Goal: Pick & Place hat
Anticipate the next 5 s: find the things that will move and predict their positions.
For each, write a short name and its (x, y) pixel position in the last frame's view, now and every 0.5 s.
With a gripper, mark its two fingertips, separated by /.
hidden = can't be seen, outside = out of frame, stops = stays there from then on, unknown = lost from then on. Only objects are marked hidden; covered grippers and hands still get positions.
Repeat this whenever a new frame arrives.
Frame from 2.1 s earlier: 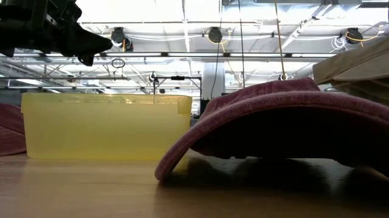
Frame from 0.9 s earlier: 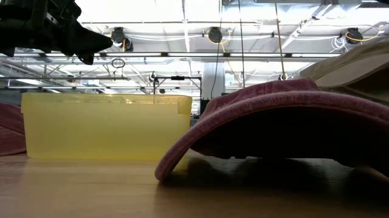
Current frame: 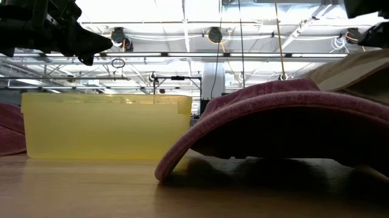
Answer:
tan cap: (357, 82) (360, 71) (360, 79) (361, 87) (361, 94) stops
robot's left gripper: (114, 43)/(113, 41) (114, 42)/(113, 41) (114, 42)/(113, 41) (114, 43)/(113, 41) (114, 42)/(113, 41) (114, 42)/(113, 40) (114, 41)/(113, 40) (114, 41)/(113, 39) (115, 40)/(113, 39) (118, 47)/(118, 46) (117, 54)/(117, 52)
robot's right gripper: outside outside outside outside outside outside outside outside outside (322, 19)/(322, 19) (320, 22)/(320, 22)

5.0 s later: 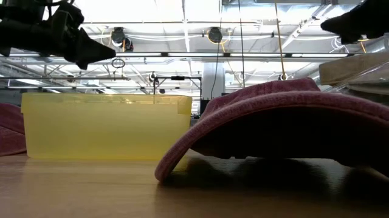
maroon cap: (11, 130) (11, 130) (11, 130) (11, 130) (11, 130) (11, 130) (12, 128) (13, 124) (54, 63) (128, 50) (137, 76)
robot's left gripper: (117, 54)/(117, 52) (115, 63)/(114, 62) (112, 62)/(112, 61) (93, 69)/(92, 67) (28, 81)/(20, 69) outside outside outside (27, 51)/(26, 51) (133, 27)/(133, 27) (130, 97)/(129, 97)
robot's right gripper: (320, 22)/(320, 22) (310, 31)/(310, 31) (294, 56)/(294, 56) (293, 50)/(293, 50) (295, 46)/(295, 46) stops

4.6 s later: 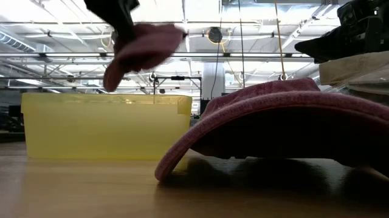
maroon cap: (143, 51) (135, 82) (126, 114) (122, 128) stops
robot's left gripper: (137, 41)/(136, 41) (130, 103)/(129, 103) (133, 107)/(131, 108) (134, 108)/(128, 108) (173, 75)/(166, 72) (215, 34)/(213, 28) (218, 25)/(218, 25) (223, 24)/(223, 24) (262, 39)/(262, 37) (279, 54)/(277, 33) (260, 118)/(247, 105)
robot's right gripper: (294, 42)/(294, 42) (295, 44)/(295, 44) (295, 44)/(295, 44) (295, 44)/(295, 44) (295, 44)/(295, 44) (295, 45)/(295, 45) (295, 45)/(295, 45) (295, 47)/(295, 47) (294, 48)/(294, 48) (294, 52)/(294, 52) (294, 52)/(294, 52)

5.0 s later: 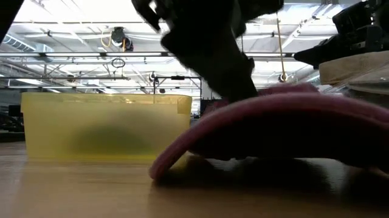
maroon cap: (281, 128) (284, 133) (290, 64) (233, 27) (168, 22) (141, 86) (137, 111) (132, 122) (131, 119) stops
robot's left gripper: (260, 118)/(247, 105) (253, 134)/(246, 132) (249, 73)/(249, 72) outside (163, 4)/(163, 3) (133, 69)/(133, 69) (126, 104)/(126, 104) (125, 120)/(124, 120) (136, 79)/(129, 75) (136, 35)/(136, 35) (126, 49)/(126, 49)
robot's right gripper: (294, 52)/(294, 52) (294, 52)/(294, 52) (294, 52)/(294, 52) (294, 52)/(294, 52) (294, 52)/(294, 52) (294, 52)/(294, 52) (294, 52)/(294, 52) (294, 52)/(294, 52) (294, 52)/(294, 52) (294, 53)/(294, 53) (293, 43)/(293, 43)

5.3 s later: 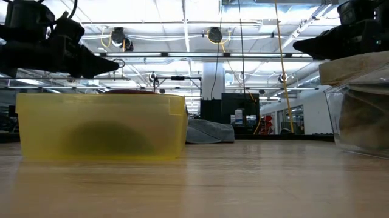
gray cap: (202, 131) (202, 131) (202, 131) (202, 131) (202, 131) (202, 131) (202, 131) (202, 131) (202, 131) (202, 132) (200, 120)
robot's left gripper: (121, 65)/(121, 65) (119, 76)/(119, 76) (109, 62)/(109, 62) (104, 64)/(104, 64) (105, 64)/(105, 64) stops
robot's right gripper: (293, 41)/(293, 41) (291, 36)/(291, 36) (301, 19)/(301, 19) (313, 15)/(313, 15) (290, 35)/(290, 35) (227, 48)/(227, 48) (186, 84)/(186, 84) (189, 96)/(194, 99) (192, 110)/(198, 114) (192, 115)/(198, 117) (193, 127)/(199, 128)

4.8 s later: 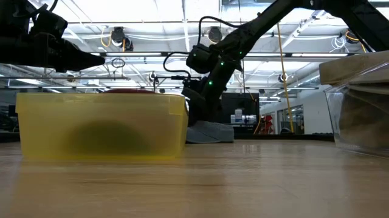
gray cap: (202, 132) (197, 102) (192, 72) (174, 60) (137, 75) (139, 96) stops
robot's left gripper: (106, 61)/(106, 61) (106, 62)/(106, 62) (106, 62)/(106, 62) (106, 62)/(106, 62) (106, 64)/(106, 63) (106, 65)/(106, 65) (106, 65)/(106, 65) (105, 67)/(105, 67) (105, 70)/(105, 70) stops
robot's right gripper: (192, 126)/(199, 127) (196, 127)/(197, 128) (193, 88)/(193, 88) (175, 30)/(175, 30) (147, 47)/(147, 47) (155, 81)/(155, 81) (157, 94)/(157, 94) (150, 92)/(149, 95) (160, 25)/(158, 36) outside (288, 4)/(288, 4)

